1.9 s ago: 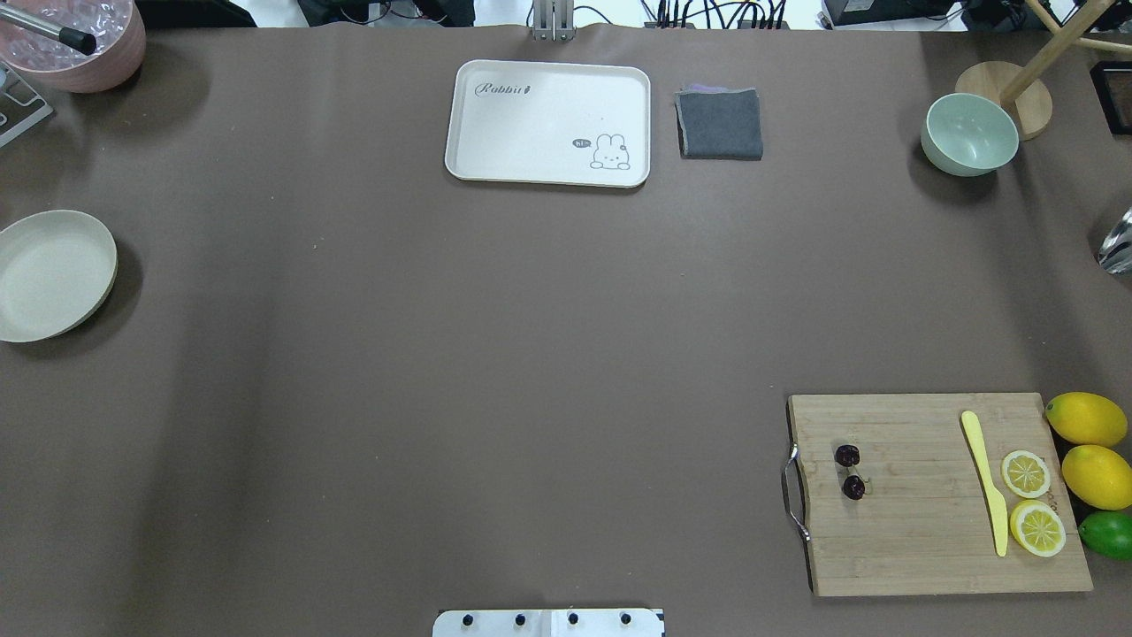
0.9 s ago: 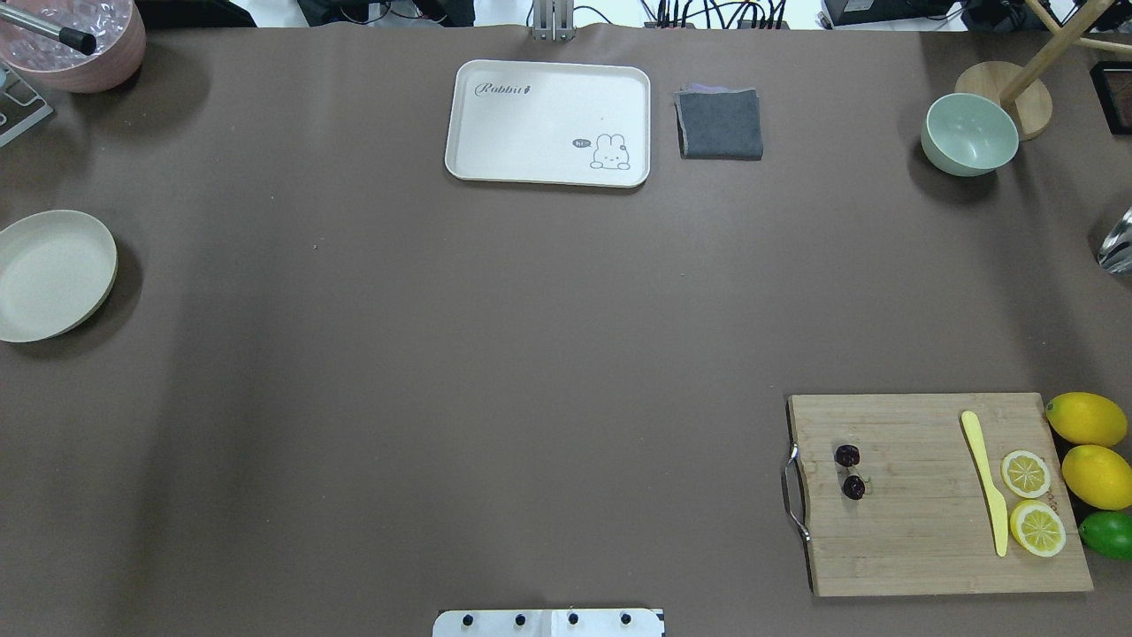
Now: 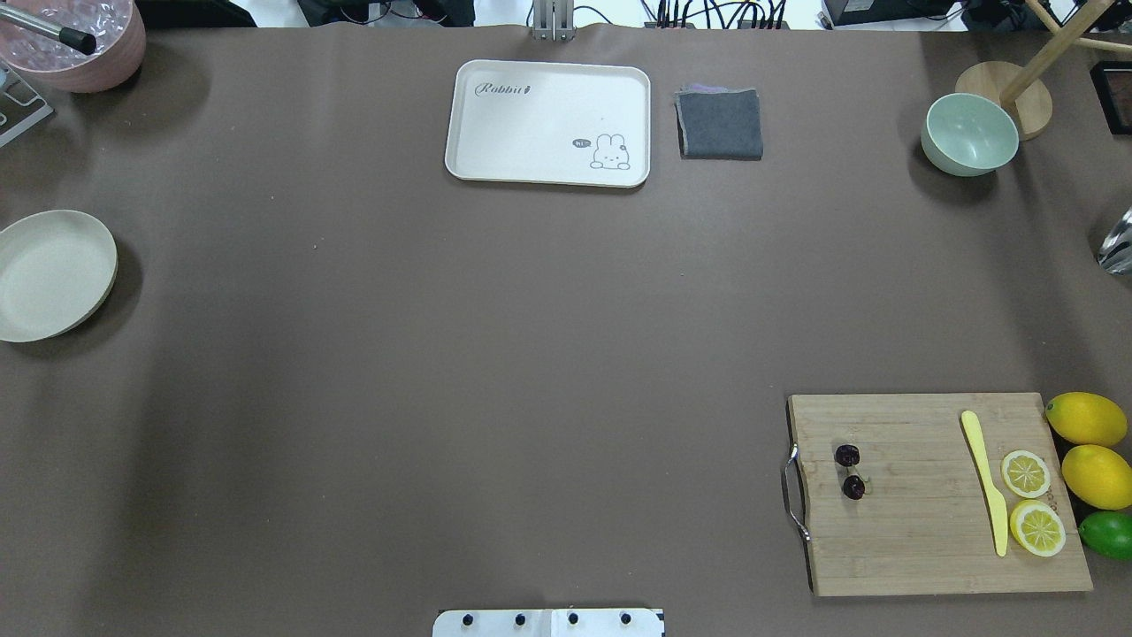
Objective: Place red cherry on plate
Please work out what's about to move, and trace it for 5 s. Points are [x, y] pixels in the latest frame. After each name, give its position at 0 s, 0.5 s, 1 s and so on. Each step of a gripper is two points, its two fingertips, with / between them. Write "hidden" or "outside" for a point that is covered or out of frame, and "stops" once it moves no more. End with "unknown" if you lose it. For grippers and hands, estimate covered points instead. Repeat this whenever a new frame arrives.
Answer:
round cream plate: [44, 276] [44, 276] [44, 276] [44, 276] [44, 276] [44, 276] [44, 276] [44, 276] [44, 276] [36, 294] [42, 306]

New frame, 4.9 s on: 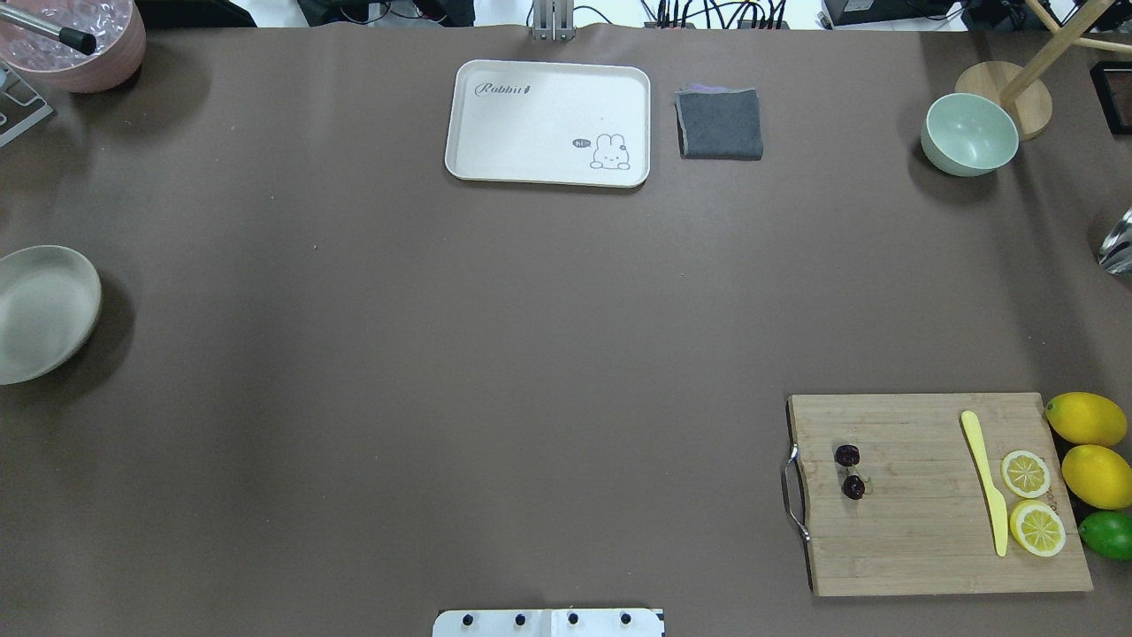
round cream plate: [26, 315] [92, 277] [158, 239] [238, 206] [432, 250] [526, 285] [534, 316] [539, 329] [543, 338] stops
robot's left gripper: outside outside [47, 247]/[49, 246] [171, 221]/[173, 220] [376, 258]/[379, 257] [457, 297]/[460, 296] [462, 313]/[464, 313] [472, 336]/[476, 336] [445, 317]/[489, 314] [318, 223]/[372, 213] [76, 172]/[120, 168]

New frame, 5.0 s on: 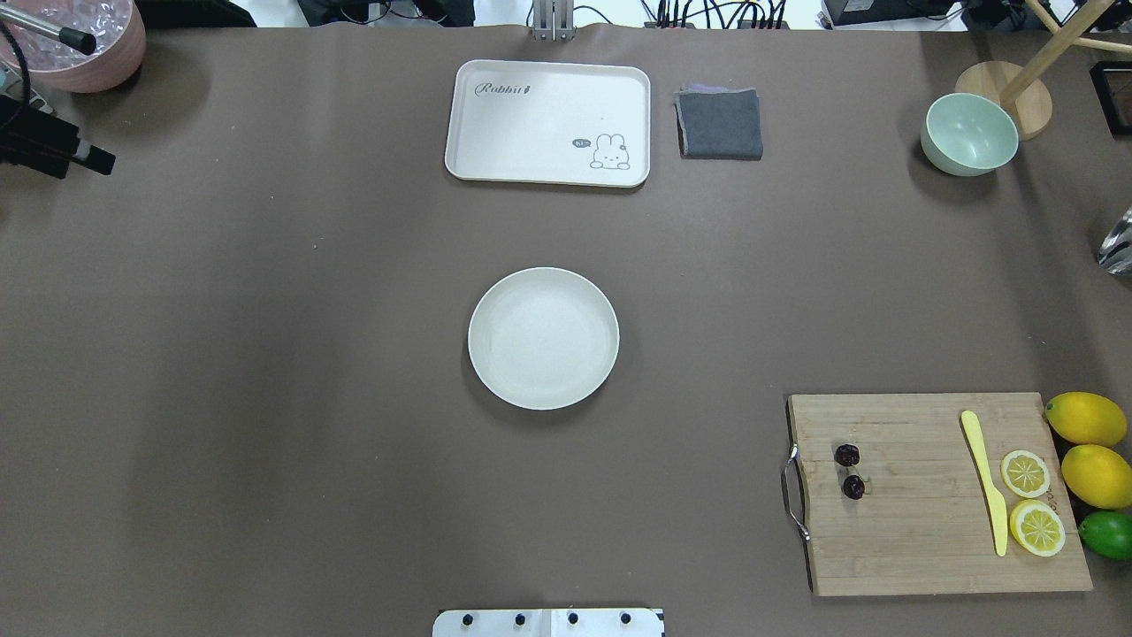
robot's left gripper: [69, 172]/[113, 169] [7, 185]/[49, 186] outside/[26, 195] outside outside outside outside outside outside stops
robot's right gripper: outside outside outside outside outside [1038, 262]/[1128, 261] [864, 357]/[953, 358] [822, 432]/[900, 439] [812, 439]/[874, 447] [828, 453]/[883, 459] [830, 469]/[860, 472]

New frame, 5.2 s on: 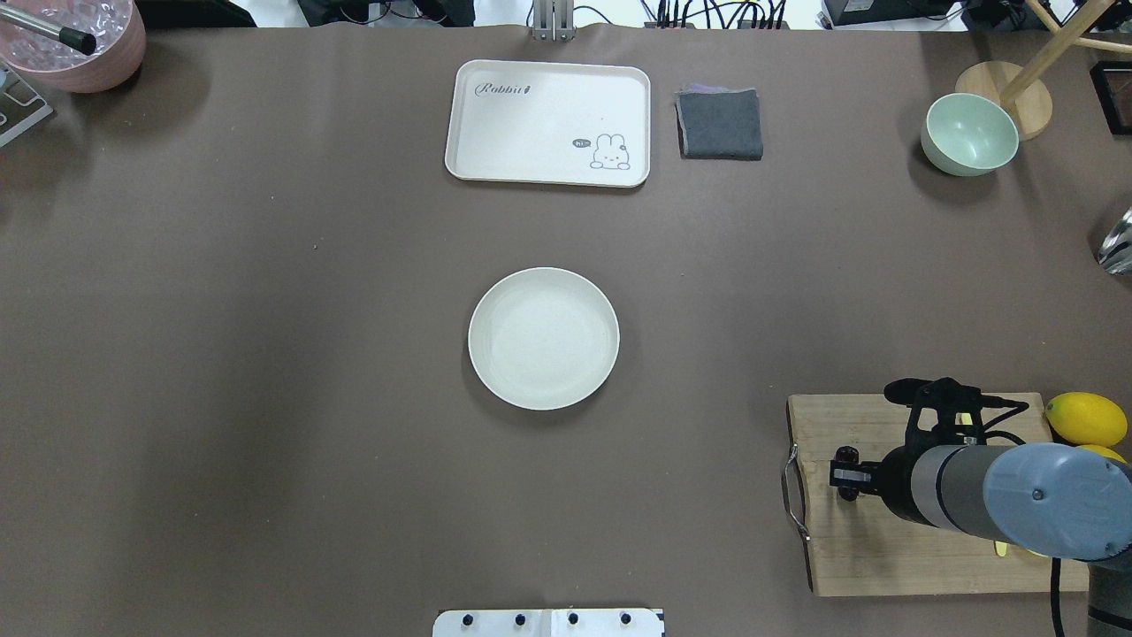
pair of dark red cherries: [847, 472] [848, 474] [856, 463] [807, 394] [680, 308] [603, 281] hidden hidden hidden [531, 315] [531, 315]
robot's right gripper: [837, 473]/[859, 476] [848, 478]/[853, 479] [853, 467]/[857, 467] [833, 402]/[836, 402] [684, 312]/[688, 313] [569, 275]/[572, 275] [520, 291]/[523, 291] [529, 310]/[532, 310] [526, 312]/[536, 313] [501, 307]/[568, 313] [638, 286]/[723, 285]

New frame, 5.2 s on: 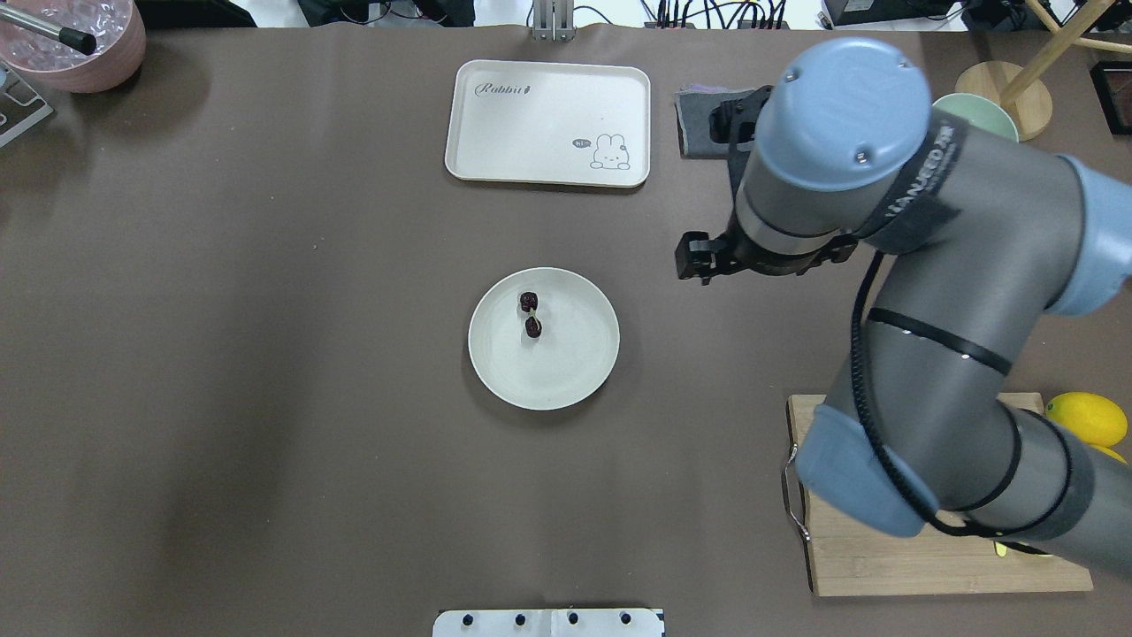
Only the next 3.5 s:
robot's right gripper: [703, 275]/[789, 266] [870, 233]/[951, 207] [1055, 184]/[1126, 165] outside outside outside outside outside

